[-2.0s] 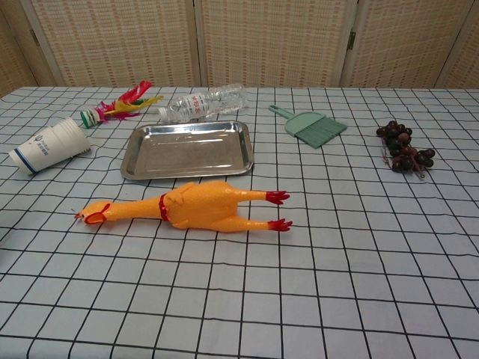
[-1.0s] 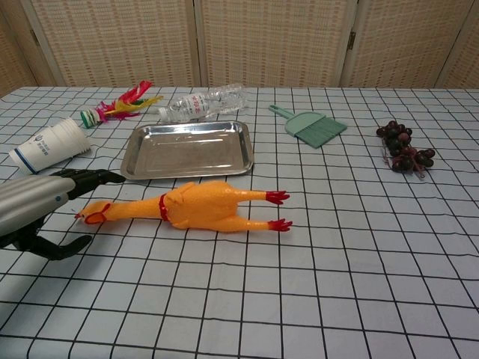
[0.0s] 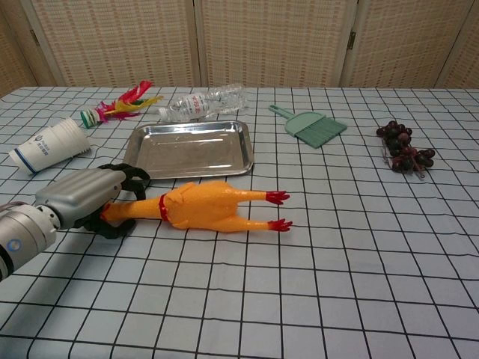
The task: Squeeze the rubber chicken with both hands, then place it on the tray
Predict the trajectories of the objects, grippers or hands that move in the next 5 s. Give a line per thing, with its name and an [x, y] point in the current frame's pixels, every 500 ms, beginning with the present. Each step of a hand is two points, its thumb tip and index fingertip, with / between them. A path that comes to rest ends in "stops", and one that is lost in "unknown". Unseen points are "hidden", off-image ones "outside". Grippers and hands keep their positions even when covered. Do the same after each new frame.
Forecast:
orange rubber chicken: [187, 206] [192, 205] [185, 207] [185, 193] [182, 172] [200, 175] [215, 176] [220, 173] [218, 168] [216, 157] [213, 162]
left robot hand: [133, 222]/[142, 198] [134, 209]/[138, 189] [127, 215]/[132, 195] [124, 200]/[128, 180] [122, 192]/[125, 170] [138, 195]/[142, 173] [151, 196]/[157, 173] [155, 193]/[160, 170] [153, 189]/[159, 167] [153, 186]/[158, 165] [147, 186]/[154, 164]
right robot hand: outside outside outside outside [478, 206]/[434, 122] [388, 190]/[342, 103] [294, 188]/[259, 114] [240, 196]/[215, 132] [235, 186]/[215, 139] [222, 169]/[210, 126] [224, 176]/[202, 114]

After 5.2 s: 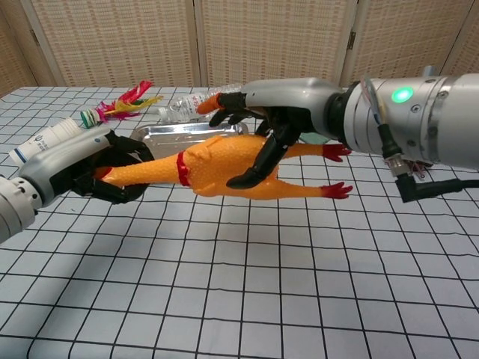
orange rubber chicken: [211, 168] [209, 168] [211, 167] [210, 159] [209, 156] [205, 163] [200, 159] [195, 151] [194, 129] [194, 127] [193, 133]
left robot hand: [144, 186]/[152, 163] [142, 185]/[150, 161] [144, 184]/[152, 160] [145, 182]/[153, 159] [143, 180]/[151, 158] [138, 181]/[147, 157] [136, 173]/[144, 151] [135, 159]/[142, 138] [144, 140]/[147, 121] [146, 137]/[154, 111] [147, 138]/[157, 103]
right robot hand: [228, 183]/[198, 110] [244, 192]/[207, 112] [242, 187]/[215, 124] [223, 168]/[213, 128] [222, 160]/[206, 119] [235, 168]/[205, 104] [298, 169]/[254, 71] [428, 169]/[367, 49] [462, 186]/[399, 73] [472, 186]/[409, 74] [477, 181]/[419, 69]

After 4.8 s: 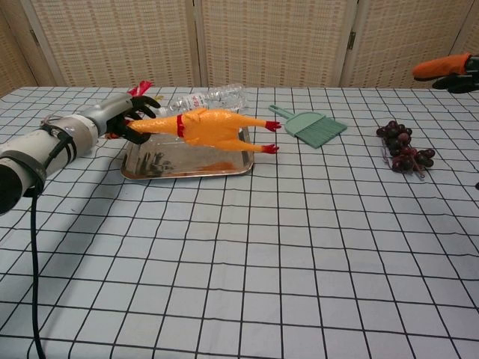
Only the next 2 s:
orange rubber chicken: [195, 129] [191, 139] [186, 143] [182, 148] [181, 151]
left robot hand: [147, 137]/[159, 106] [146, 139]/[154, 98] [146, 147]/[157, 105] [137, 157]/[155, 120] [135, 158]/[157, 125]
right robot hand: [476, 185]/[414, 73] [478, 174]/[427, 64] [478, 168]/[437, 57] [478, 161]/[444, 50] [478, 152]/[455, 42]

